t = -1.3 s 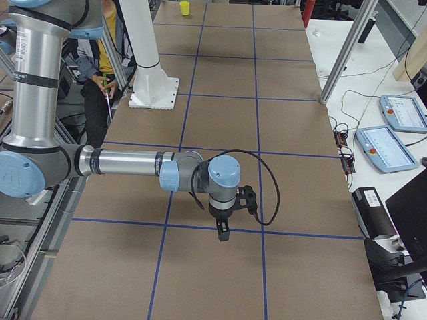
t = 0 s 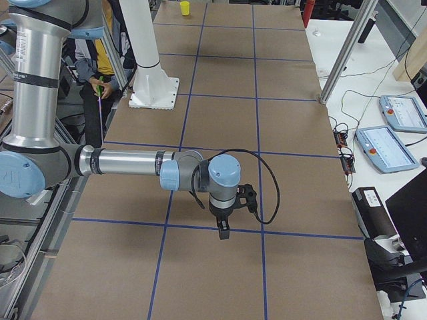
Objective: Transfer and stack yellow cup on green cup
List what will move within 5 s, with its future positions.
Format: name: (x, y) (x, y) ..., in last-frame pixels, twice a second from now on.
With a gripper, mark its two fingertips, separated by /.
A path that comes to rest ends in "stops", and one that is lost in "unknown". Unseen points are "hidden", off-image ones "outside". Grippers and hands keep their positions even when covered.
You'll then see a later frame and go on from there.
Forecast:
robot's left gripper: outside outside outside outside outside outside outside outside outside outside (187, 2)/(196, 2)

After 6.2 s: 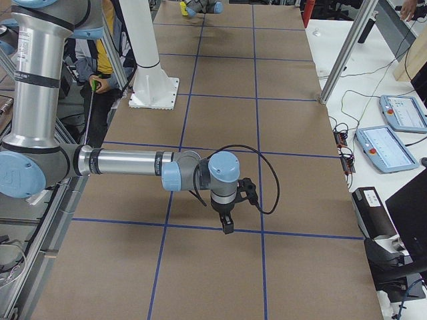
robot's left gripper: (182, 9)/(189, 7) (179, 10)/(185, 7) (178, 10)/(184, 7) (177, 9)/(182, 5) (176, 8)/(181, 5) (176, 6)/(181, 4) outside outside outside outside outside

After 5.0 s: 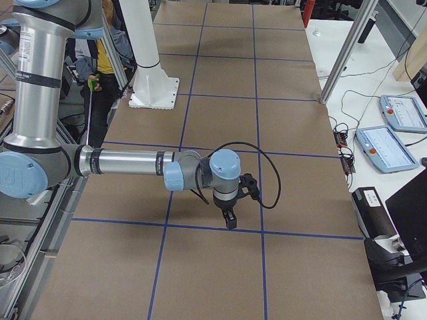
yellow cup: hidden hidden hidden hidden hidden hidden (251, 8) (243, 24) (234, 40) (226, 55) hidden
robot's left gripper: outside outside outside outside outside outside (255, 13)/(245, 17) (235, 39)/(223, 40) (229, 57)/(217, 57) (229, 62)/(218, 62) (228, 63)/(217, 64)
robot's right gripper: (222, 203)/(229, 225) (222, 203)/(230, 225) (223, 202)/(232, 223) (227, 200)/(236, 221) (228, 200)/(237, 221) (230, 198)/(239, 219) (243, 185)/(251, 205) (258, 155)/(265, 175) (263, 110)/(266, 129) (251, 71)/(253, 89) (239, 55)/(240, 73)

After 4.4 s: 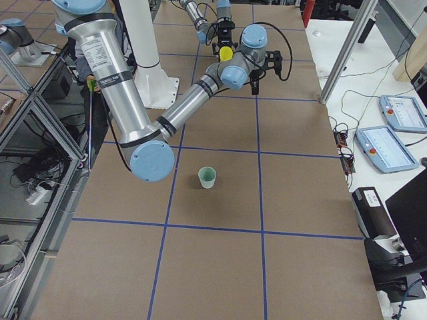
yellow cup: (226, 55) hidden hidden hidden hidden (225, 60) (225, 60) (225, 60) (225, 61) (228, 63) (233, 67)
robot's right gripper: (253, 74)/(254, 92) (240, 56)/(241, 74) (233, 52)/(233, 69) (227, 53)/(226, 69) (224, 55)/(224, 71) (223, 57)/(223, 70) (223, 59)/(223, 67) (223, 63)/(223, 64) (224, 65)/(224, 66) (225, 66)/(225, 67) (233, 71)/(233, 72)

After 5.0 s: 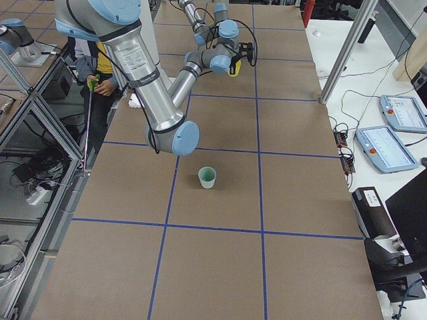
yellow cup: (234, 67) (247, 80) (260, 94) (269, 111) (266, 126) (264, 142) (254, 152) (239, 157) (223, 162) (214, 166) (208, 171)
robot's left gripper: (233, 62)/(217, 63) (238, 62)/(223, 65) (247, 60)/(234, 65) (257, 54)/(247, 62) (265, 44)/(257, 53) (269, 28)/(261, 37) (267, 5)/(261, 14) (256, 2)/(252, 8) (248, 4)/(245, 9) stops
robot's right gripper: (233, 71)/(233, 72) (247, 82)/(247, 82) (262, 98)/(262, 98) (271, 114)/(271, 115) (272, 132)/(272, 132) (268, 147)/(268, 148) (260, 158)/(260, 159) (243, 161)/(244, 162) (225, 166)/(226, 167) (213, 169)/(213, 169) (209, 172)/(209, 173)

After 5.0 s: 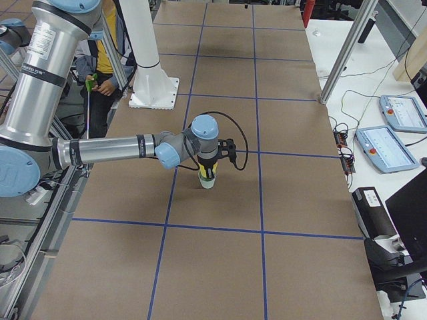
robot's left gripper: (246, 5)/(243, 9) (246, 5)/(243, 9) (246, 5)/(243, 9) (246, 5)/(243, 9) (244, 4)/(241, 9) (243, 0)/(240, 5) outside/(231, 2) outside stops
robot's right gripper: (209, 172)/(209, 173) (209, 173)/(209, 174) (209, 170)/(211, 176) (216, 161)/(219, 180) (236, 180)/(241, 200) (241, 196)/(248, 218) (233, 207)/(238, 230) (226, 214)/(229, 238) (221, 217)/(224, 240) stops

